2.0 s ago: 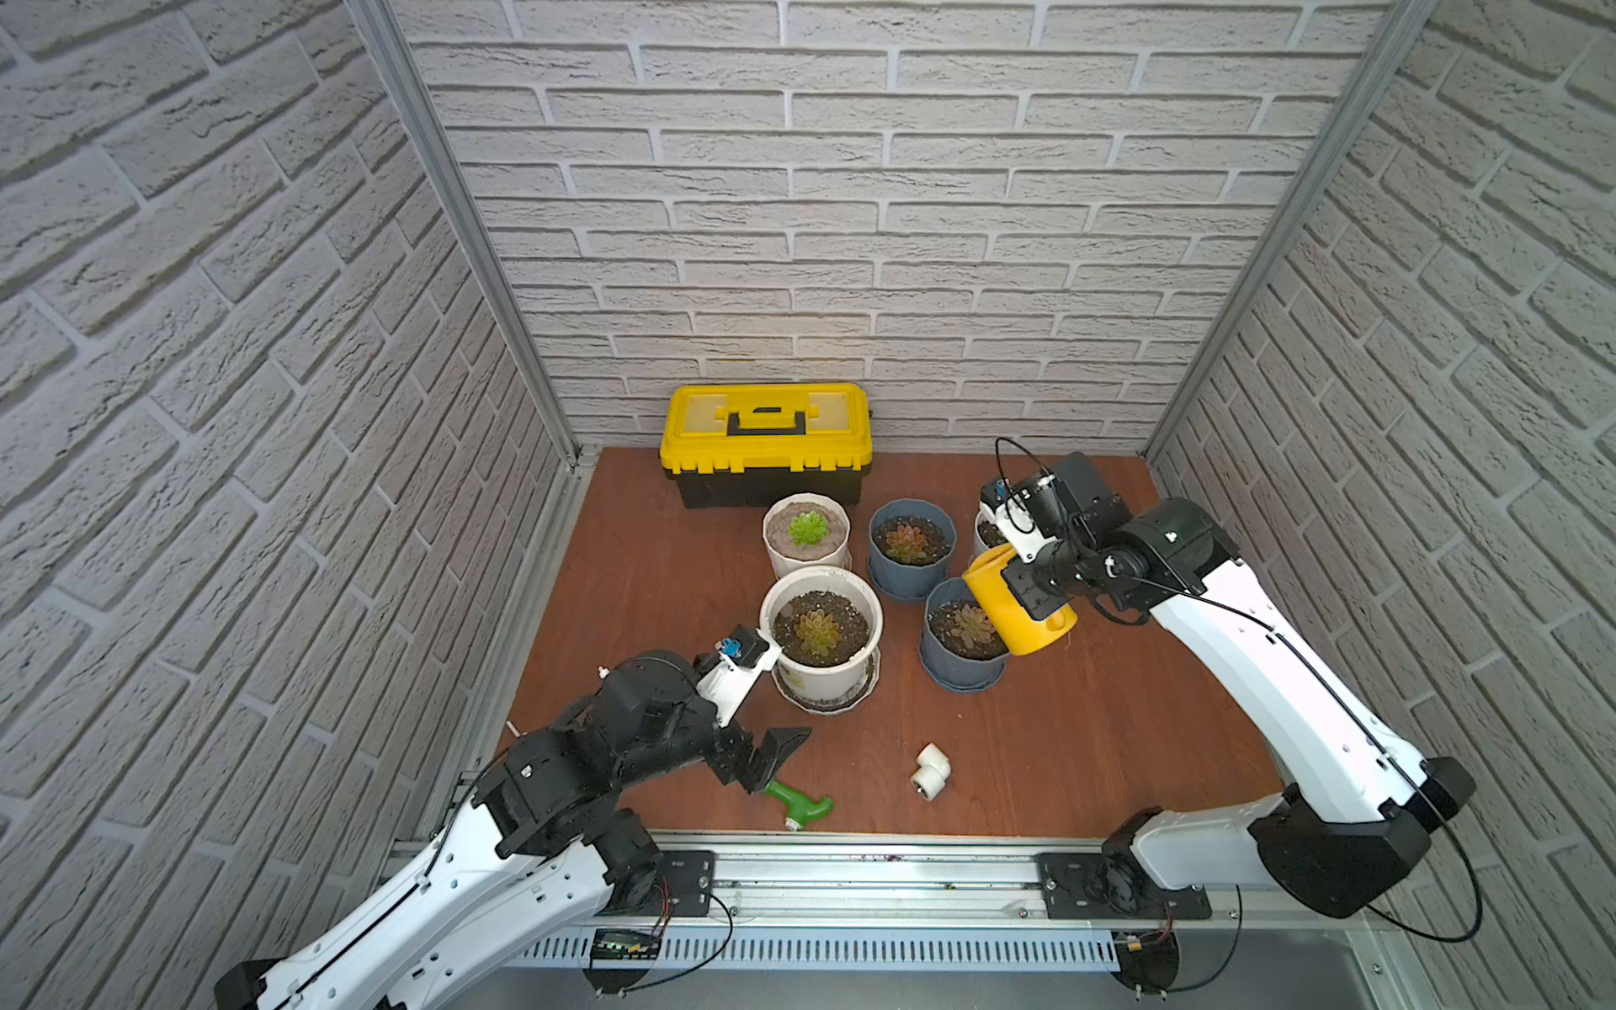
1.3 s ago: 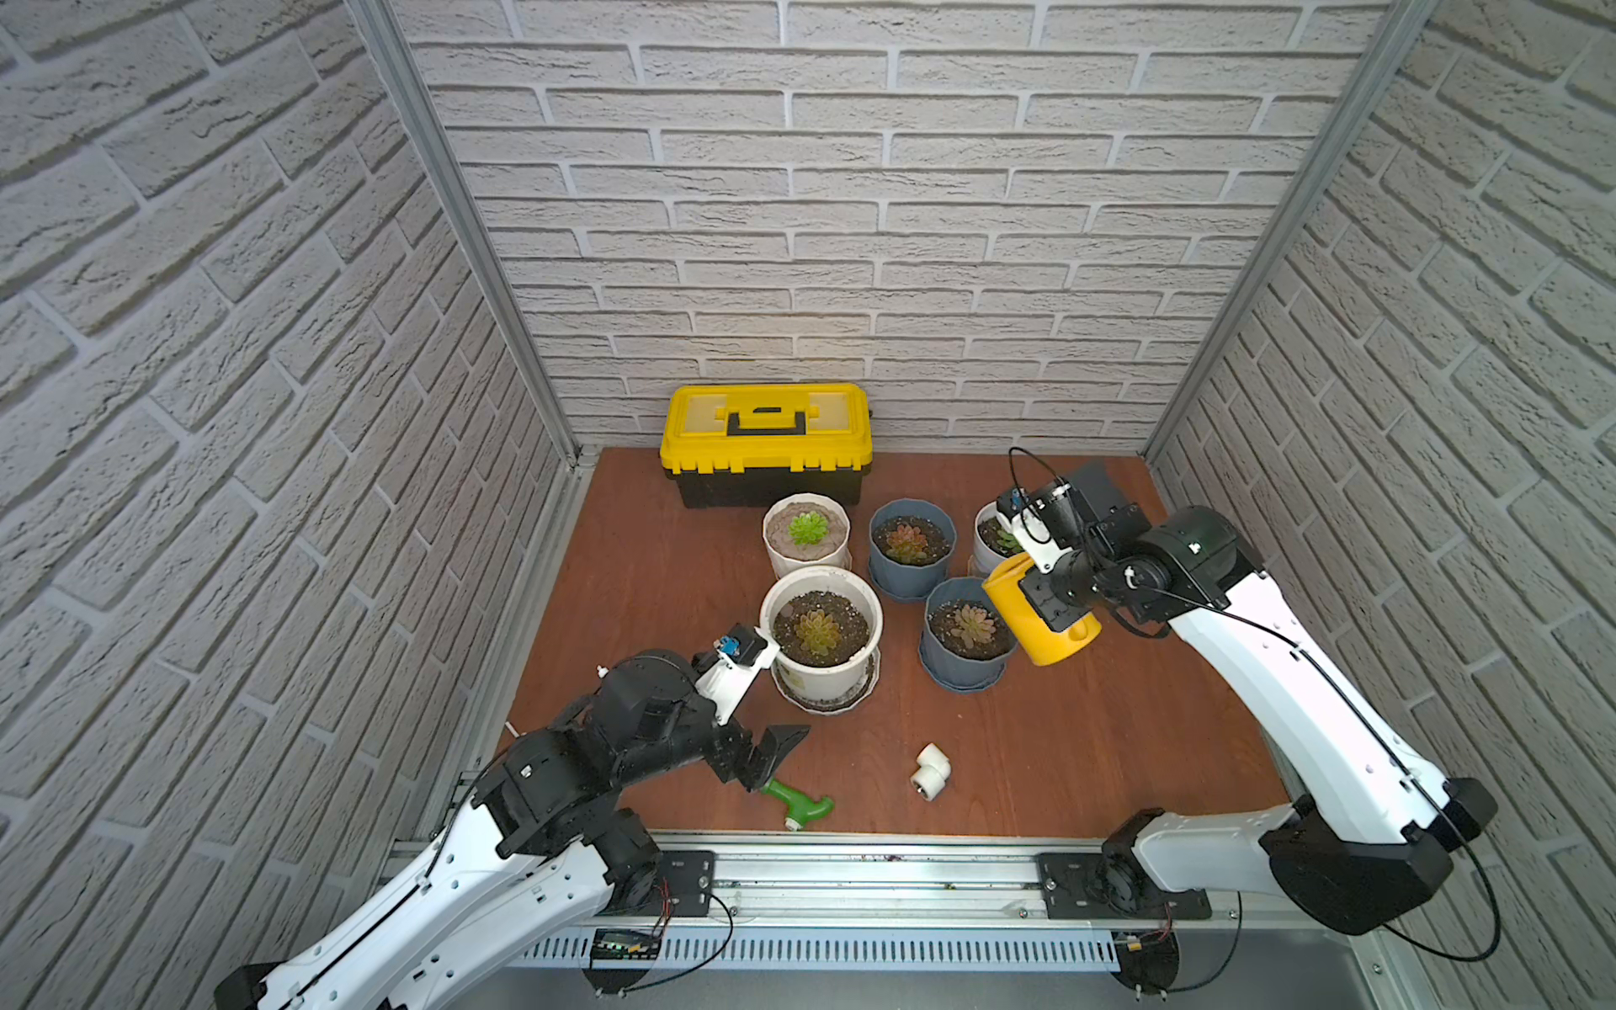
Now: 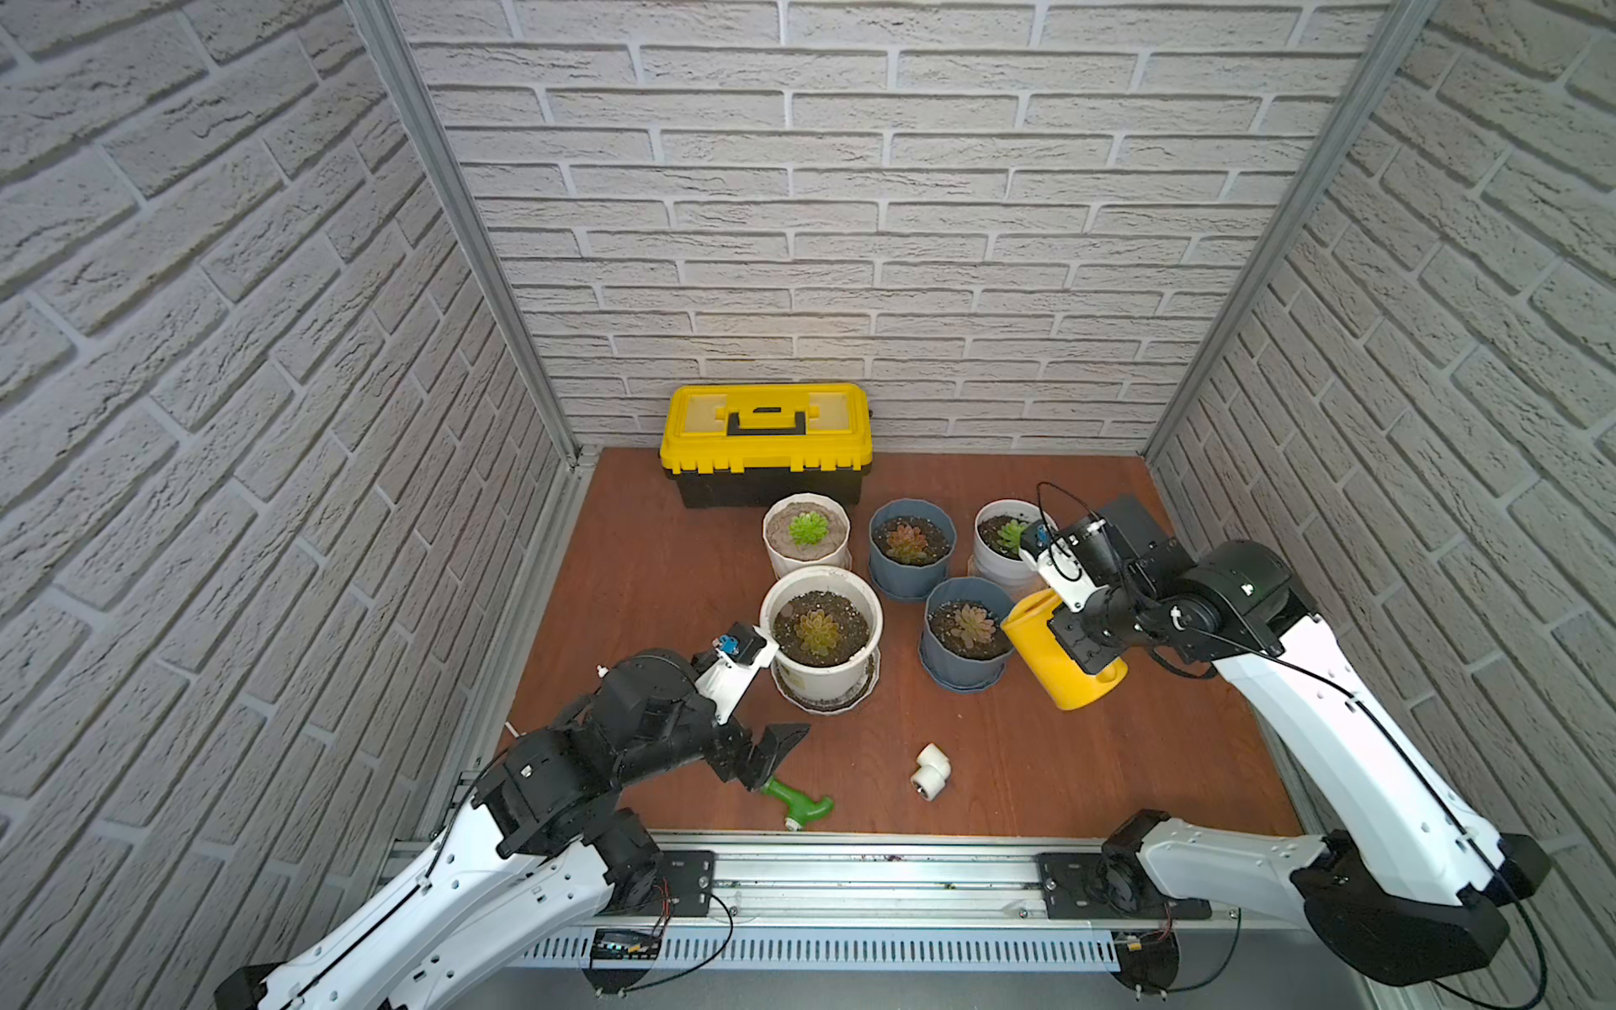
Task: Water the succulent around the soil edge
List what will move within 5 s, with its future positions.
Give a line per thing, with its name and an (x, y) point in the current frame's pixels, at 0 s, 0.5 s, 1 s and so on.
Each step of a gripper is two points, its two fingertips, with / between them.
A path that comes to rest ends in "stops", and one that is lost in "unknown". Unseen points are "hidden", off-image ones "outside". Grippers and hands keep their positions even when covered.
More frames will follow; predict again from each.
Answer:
yellow watering can: (1060, 646) (1058, 663) (1041, 671) (1011, 663) (985, 635) (985, 609) (1015, 581) (1045, 520) (1031, 528) stops
robot's left gripper: (757, 675)/(806, 729) (756, 675)/(806, 728) (756, 676)/(806, 728) (756, 676)/(806, 728) (756, 676)/(806, 728) (755, 675)/(805, 727) (786, 607)/(842, 646) (849, 510)/(907, 555) (878, 485)/(926, 528) (890, 506)/(932, 549) (892, 510)/(935, 552)
robot's right gripper: (1062, 628)/(1074, 619) (1063, 644)/(1074, 634) (1049, 654)/(1059, 645) (1016, 646)/(1026, 636) (986, 615)/(996, 605) (986, 591)/(997, 582) (1038, 583)/(1052, 576) (1066, 532)/(1082, 528) (1050, 505)/(1063, 500) (1038, 524)/(1050, 518) (1027, 508)/(1039, 503)

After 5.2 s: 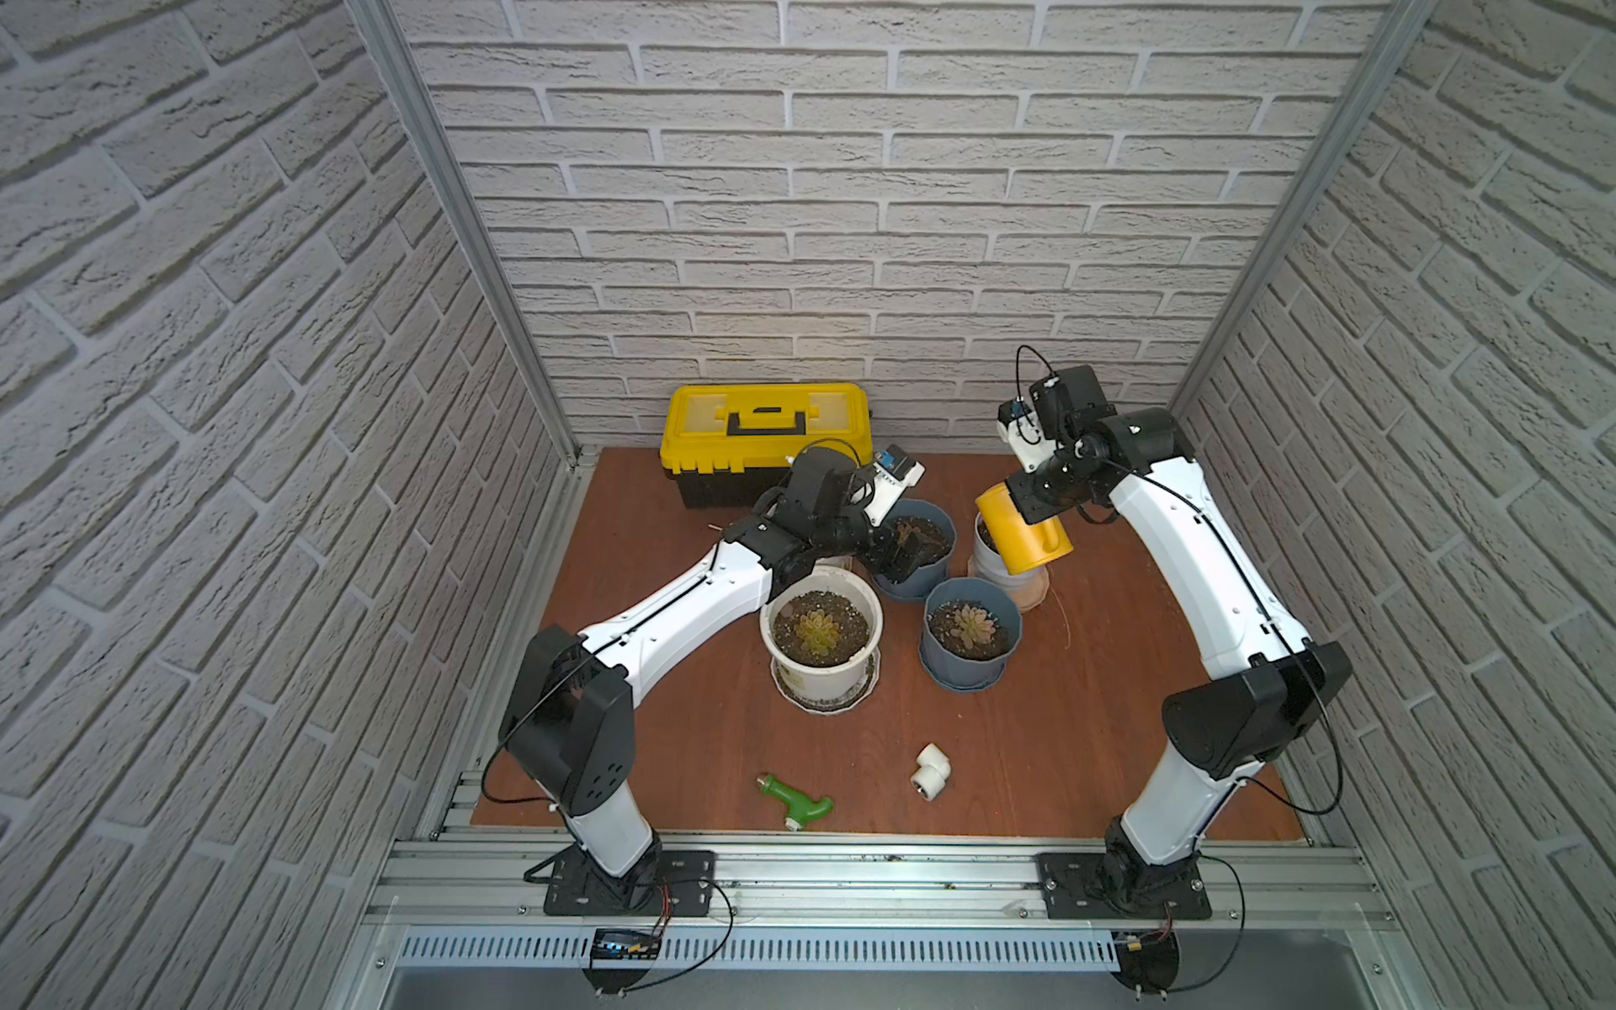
yellow watering can: (1020, 525) (1025, 520) (1034, 518) (1054, 524) (1069, 541) (1075, 553) (1078, 563) (1075, 572) (1060, 578) (1043, 568) (1032, 549)
robot's right gripper: (1024, 502)/(1036, 496) (1026, 495)/(1038, 490) (1037, 493)/(1049, 489) (1055, 501)/(1068, 497) (1072, 518)/(1085, 514) (1078, 531)/(1091, 528) (1081, 540)/(1095, 537) (1080, 549)/(1093, 545) (1066, 556)/(1079, 552) (1049, 545)/(1062, 541) (1036, 533)/(1049, 530)

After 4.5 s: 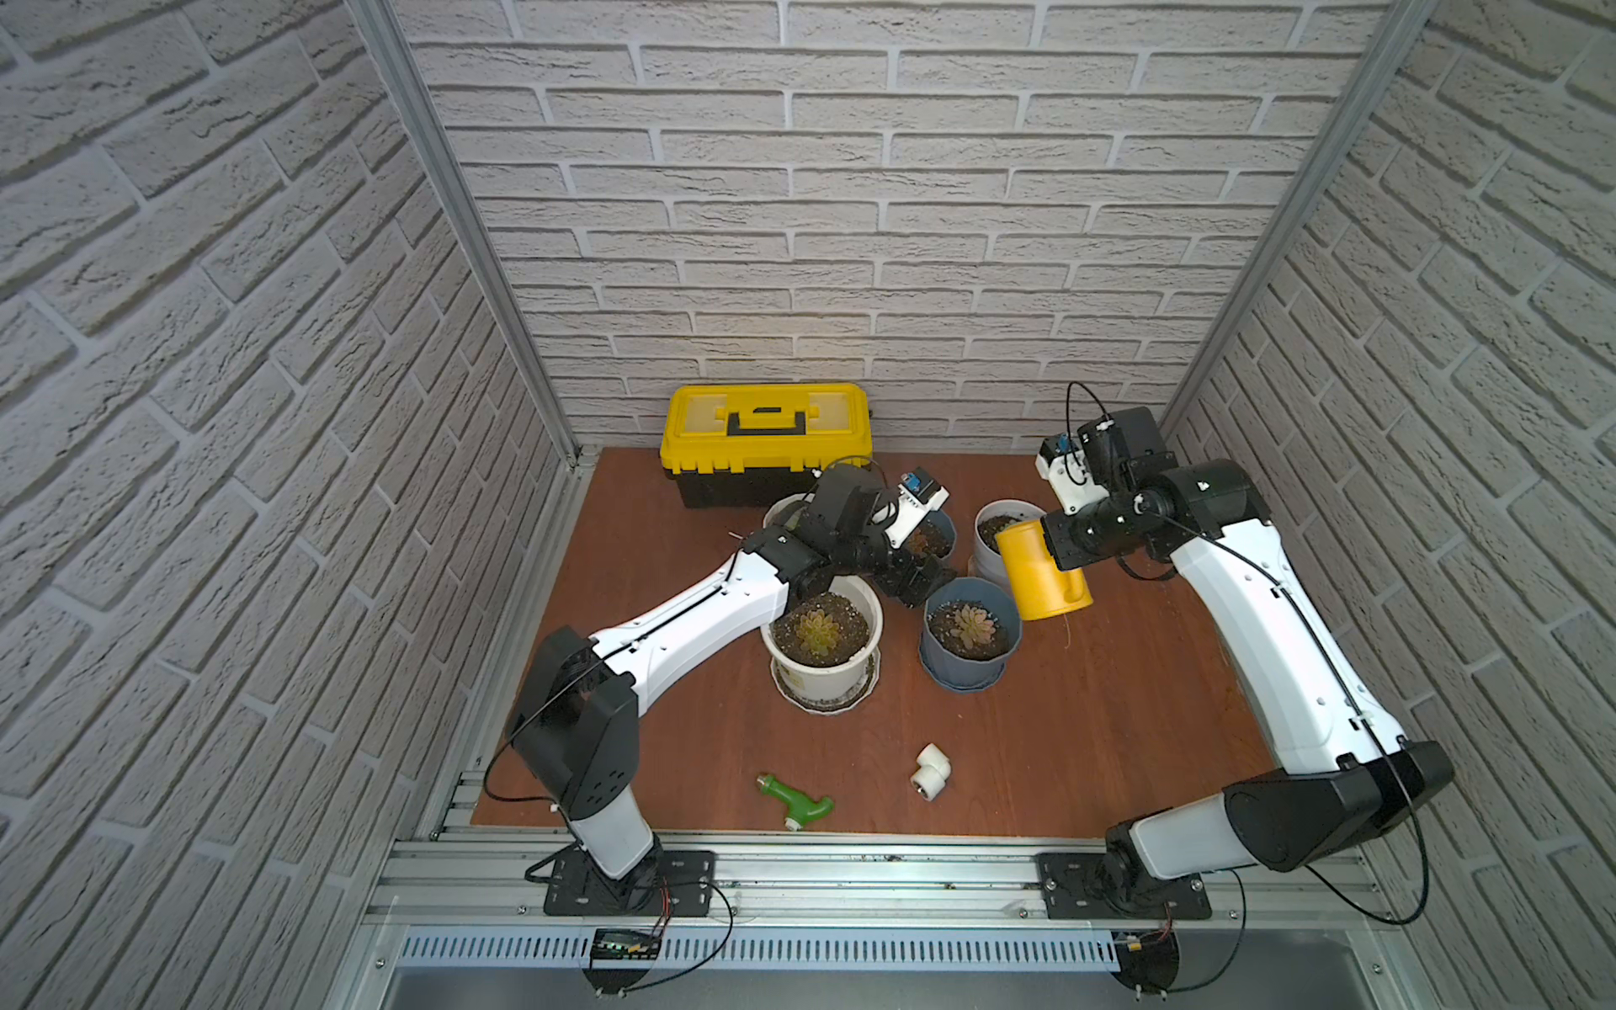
yellow watering can: (1043, 568) (1032, 549) (1021, 529) (1025, 518) (1044, 520) (1056, 529) (1069, 544) (1080, 559) (1065, 569) (1038, 558) (1026, 537)
robot's right gripper: (1049, 545)/(1062, 541) (1036, 533)/(1049, 529) (1023, 506)/(1035, 503) (1031, 495)/(1043, 491) (1049, 493)/(1062, 489) (1061, 504)/(1074, 501) (1075, 521)/(1088, 518) (1084, 535)/(1098, 531) (1067, 547)/(1080, 543) (1044, 537)/(1056, 533) (1028, 509)/(1040, 506)

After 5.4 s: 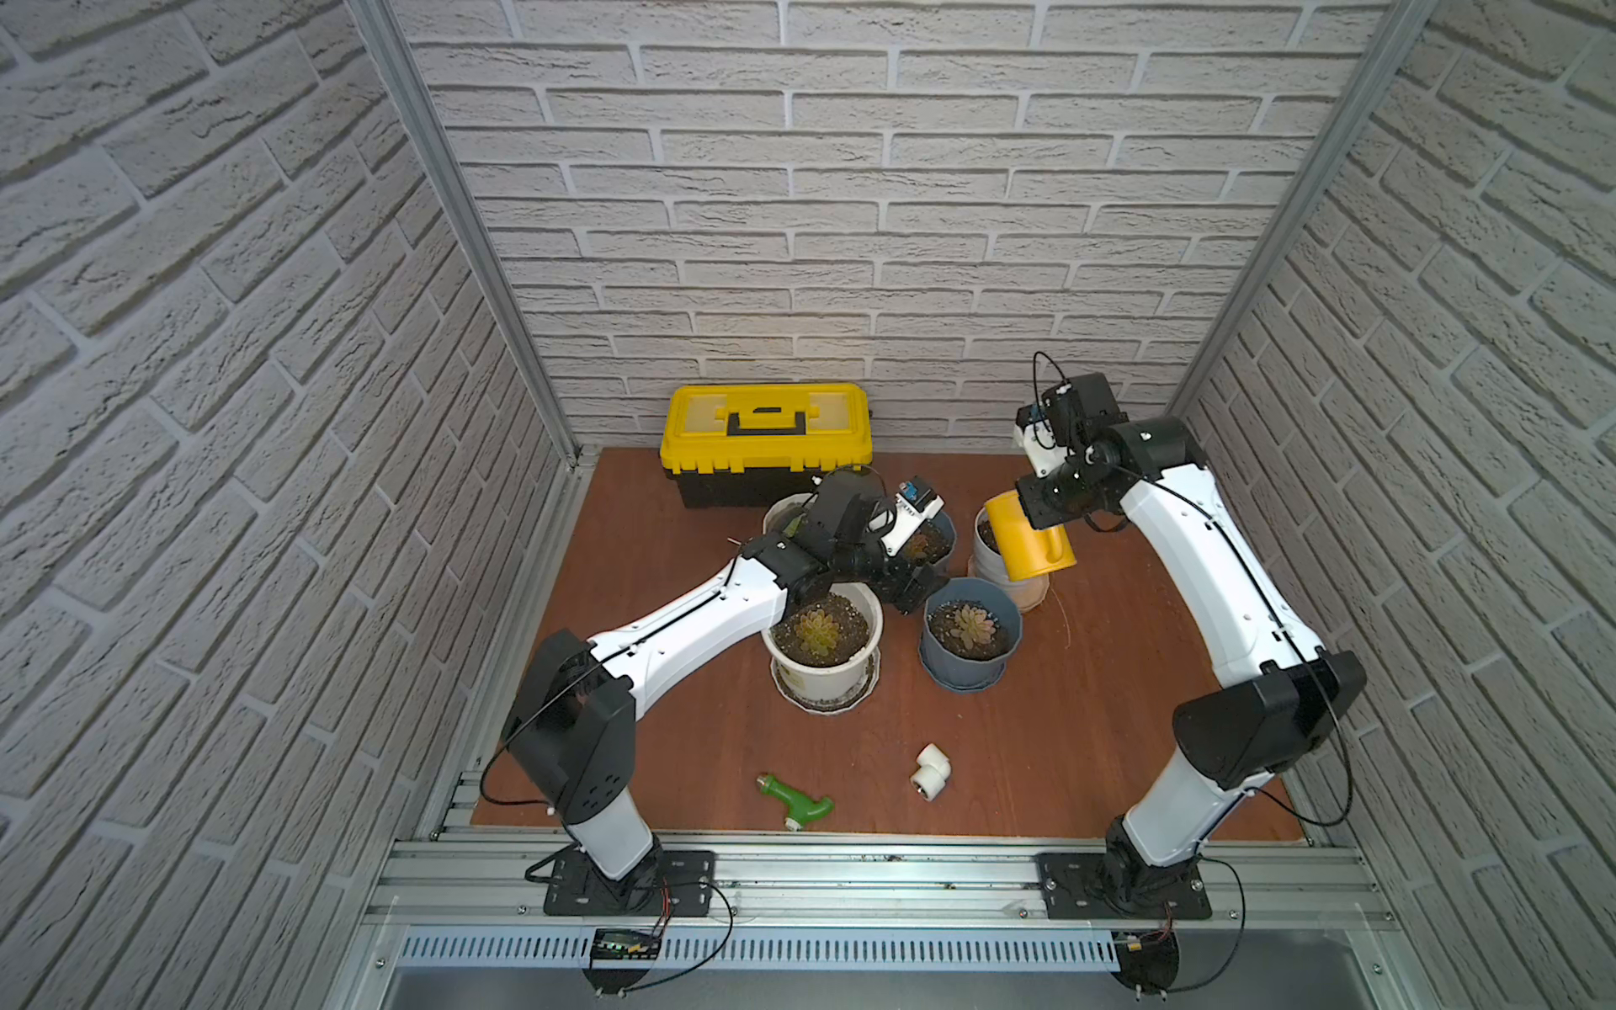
yellow watering can: (1028, 533) (1108, 550) (1141, 548) (1097, 508) stops
robot's left gripper: (905, 537)/(947, 582) (859, 527)/(913, 568) (845, 525)/(902, 562) (835, 518)/(893, 555) (830, 525)/(888, 561) (812, 531)/(873, 567) (789, 549)/(850, 580) (715, 550)/(784, 565) (605, 599)/(670, 593) (619, 583)/(681, 582) (624, 585)/(686, 586)
robot's right gripper: (1032, 509)/(1045, 506) (1117, 568)/(1132, 569) (1157, 563)/(1169, 568) (1116, 505)/(1126, 507) (1096, 530)/(1112, 530) (1070, 551)/(1128, 547) (1049, 615)/(1110, 613) (1031, 597)/(1087, 595) stops

